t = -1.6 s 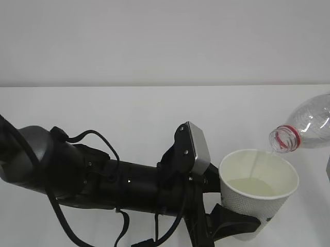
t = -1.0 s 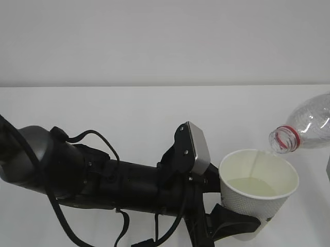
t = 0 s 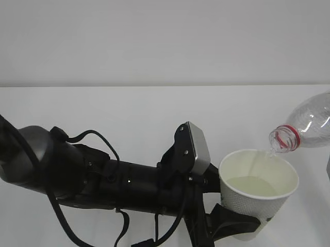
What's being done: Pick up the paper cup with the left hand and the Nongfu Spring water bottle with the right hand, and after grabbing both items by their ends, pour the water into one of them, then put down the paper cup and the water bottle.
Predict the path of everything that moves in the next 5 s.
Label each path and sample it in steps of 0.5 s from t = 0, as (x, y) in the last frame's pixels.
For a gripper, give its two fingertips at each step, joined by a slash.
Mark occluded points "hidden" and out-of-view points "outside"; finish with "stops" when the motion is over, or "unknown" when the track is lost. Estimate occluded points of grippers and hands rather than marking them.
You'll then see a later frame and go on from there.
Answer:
clear plastic water bottle: (308, 123) (308, 122) (309, 121) (309, 120) (309, 120) (309, 120) (309, 120) (309, 120) (309, 119) (309, 118) (310, 115)
robot's left gripper: (243, 192)/(256, 222) (243, 192)/(256, 222) (243, 192)/(255, 222) (242, 187)/(255, 216) stops

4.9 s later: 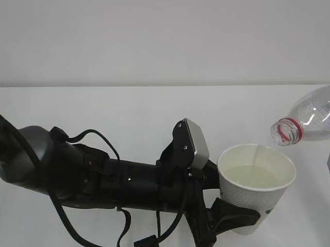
white paper cup: (255, 187) (256, 184) (256, 184) (255, 182) (255, 181) (255, 181) (254, 180) (254, 179) (252, 175) (249, 172) (237, 159)
clear plastic water bottle: (309, 116) (310, 112) (312, 109) (324, 72) hidden hidden hidden (327, 142) (321, 122) (314, 121) (312, 120)
robot's left gripper: (241, 186)/(255, 215) (242, 184)/(256, 212) (242, 184)/(256, 212) (241, 181)/(256, 208) (241, 181)/(256, 208) (241, 181)/(256, 208) (240, 180)/(255, 207) (240, 180)/(255, 206) (239, 176)/(255, 201) (238, 174)/(254, 199) (226, 161)/(242, 182)
robot's right gripper: outside outside outside outside outside outside outside outside (313, 106)/outside (293, 120)/(319, 117) (291, 122)/(317, 119)

